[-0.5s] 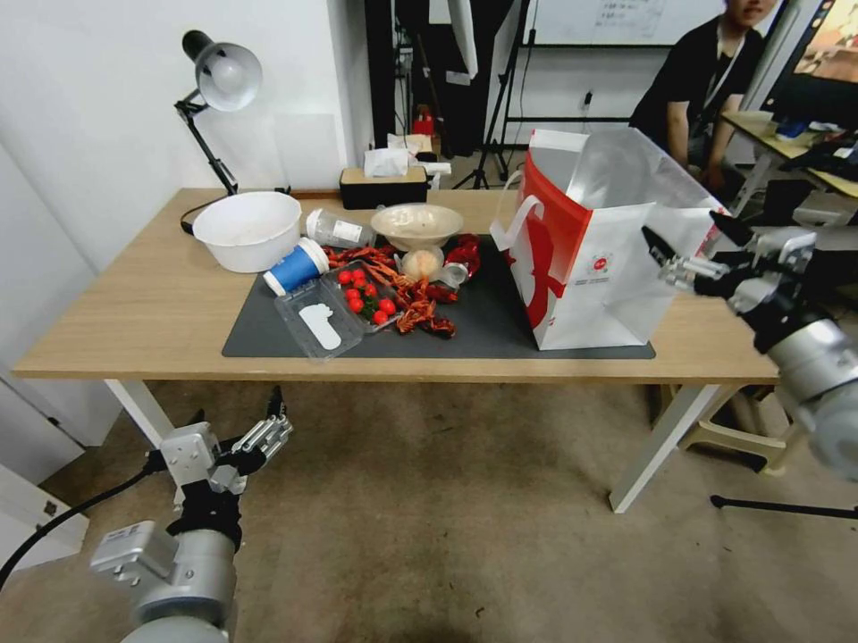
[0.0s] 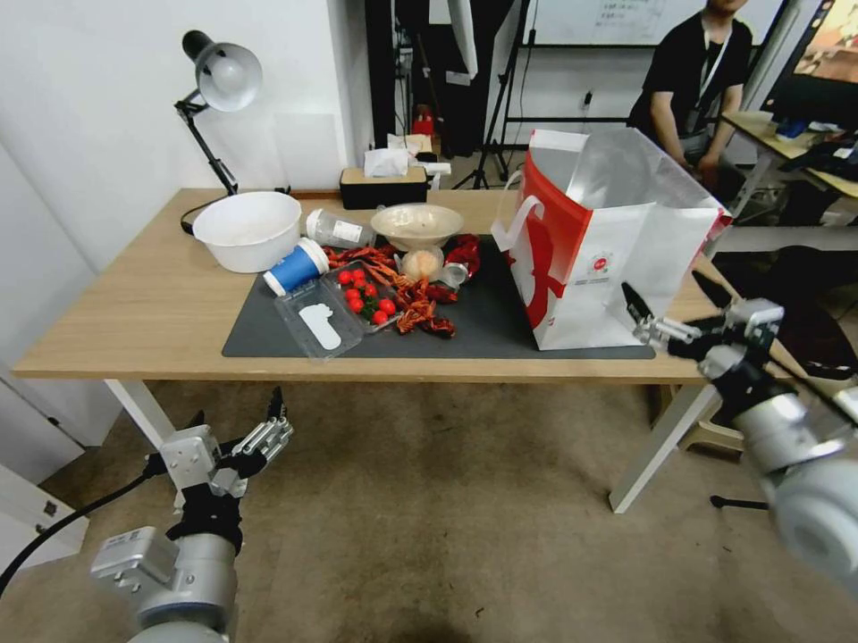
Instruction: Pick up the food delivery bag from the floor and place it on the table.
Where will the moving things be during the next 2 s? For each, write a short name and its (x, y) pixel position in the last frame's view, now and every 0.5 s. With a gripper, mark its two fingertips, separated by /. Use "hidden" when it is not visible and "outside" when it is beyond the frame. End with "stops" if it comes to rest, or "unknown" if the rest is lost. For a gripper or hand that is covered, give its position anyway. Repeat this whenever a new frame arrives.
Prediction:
robot's left gripper: (207, 412)/(280, 389) (212, 398)/(285, 376) stops
robot's right gripper: (695, 267)/(628, 280) (677, 373)/(613, 373) (666, 388)/(604, 387) stops

